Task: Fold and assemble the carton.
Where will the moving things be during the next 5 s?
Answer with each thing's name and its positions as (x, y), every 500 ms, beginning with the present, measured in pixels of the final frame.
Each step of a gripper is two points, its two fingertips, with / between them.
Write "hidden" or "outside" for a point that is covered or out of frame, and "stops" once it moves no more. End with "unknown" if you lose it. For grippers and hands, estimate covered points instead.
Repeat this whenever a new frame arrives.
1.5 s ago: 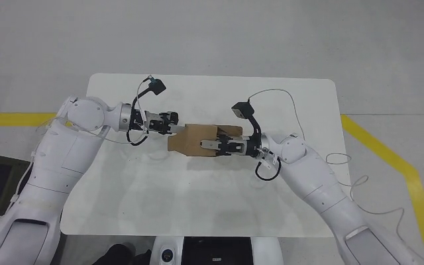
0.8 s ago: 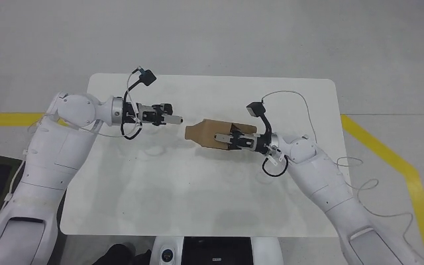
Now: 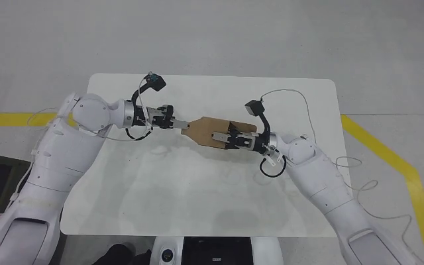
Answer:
brown cardboard carton: (218, 133) (216, 133) (215, 134) (214, 134) (213, 133) (212, 134) (212, 136) (210, 138) (211, 142) (213, 145) (214, 147)
robot's left gripper: (172, 113)/(188, 126) (176, 118)/(191, 132) (179, 120)/(192, 135) (178, 122)/(192, 136) (181, 122)/(194, 136) (186, 123)/(198, 138) (182, 125)/(193, 137) (185, 125)/(194, 134) (184, 124)/(193, 135) (169, 110)/(180, 131) (165, 109)/(174, 146)
robot's right gripper: (211, 135)/(211, 135) (206, 134)/(206, 134) (201, 136)/(201, 136) (202, 136)/(202, 136) (201, 136)/(201, 136) (202, 136)/(202, 136) (201, 138)/(201, 137) (200, 141)/(199, 140) (201, 142)/(201, 141) (206, 151)/(206, 151) (204, 141)/(205, 143)

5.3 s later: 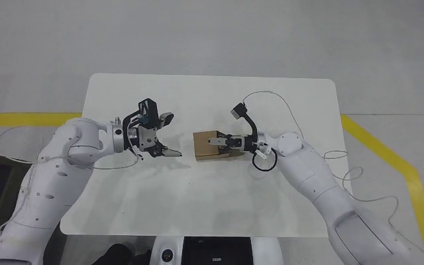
robot's left gripper: (173, 116)/(180, 158) (183, 127)/(188, 171) (191, 132)/(196, 174) (192, 128)/(198, 168) (198, 126)/(204, 165) (199, 125)/(206, 163) (198, 125)/(205, 163) stops
robot's right gripper: (211, 141)/(209, 142) (225, 147)/(223, 145) (241, 159)/(241, 146) (239, 150)/(239, 150) (237, 153)/(237, 153) (227, 165)/(227, 165) (223, 159)/(223, 159) (213, 153)/(213, 153) (205, 150)/(205, 150) (220, 146)/(220, 146) (223, 142)/(223, 142)

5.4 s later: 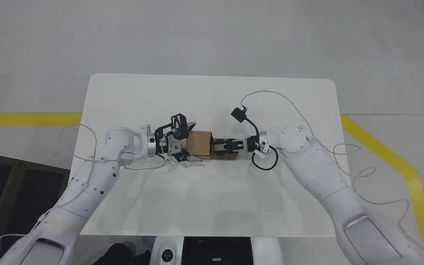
brown cardboard carton: (208, 146) (207, 148) (207, 147) (207, 147) (207, 146) (207, 146) (207, 144) (202, 143) (199, 144) stops
robot's right gripper: (213, 148)/(213, 148) (201, 150)/(201, 150) (202, 148)/(202, 148) (221, 143)/(222, 143) (233, 154)/(240, 155) (230, 151)/(239, 152) (219, 147)/(227, 148) (209, 142)/(216, 142) (208, 140)/(211, 141) (210, 141)/(212, 143) (210, 143)/(212, 144)

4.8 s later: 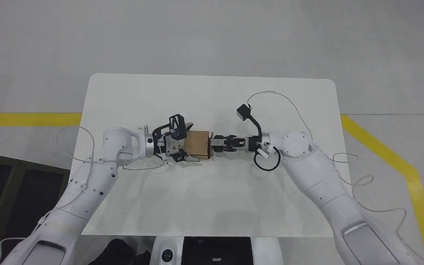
robot's right gripper: (210, 142)/(212, 143) (210, 144)/(212, 145) (212, 146)/(215, 147) (208, 147)/(211, 147) (204, 145)/(208, 144) (205, 146)/(209, 145) (211, 150)/(212, 150) (208, 148)/(208, 148) (209, 150)/(209, 150) (207, 146)/(207, 146) (204, 152)/(205, 152)

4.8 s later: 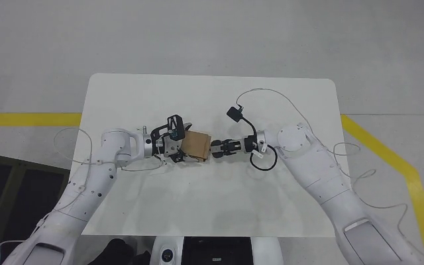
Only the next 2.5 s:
robot's left gripper: (191, 125)/(198, 163) (190, 125)/(197, 162) (176, 104)/(187, 140) (152, 91)/(170, 121) (138, 80)/(159, 109) (138, 80)/(158, 108)
robot's right gripper: (209, 150)/(209, 150) (204, 149)/(204, 149) (214, 142)/(218, 138) (253, 135)/(264, 108) (274, 121)/(301, 89) (274, 121)/(301, 89)

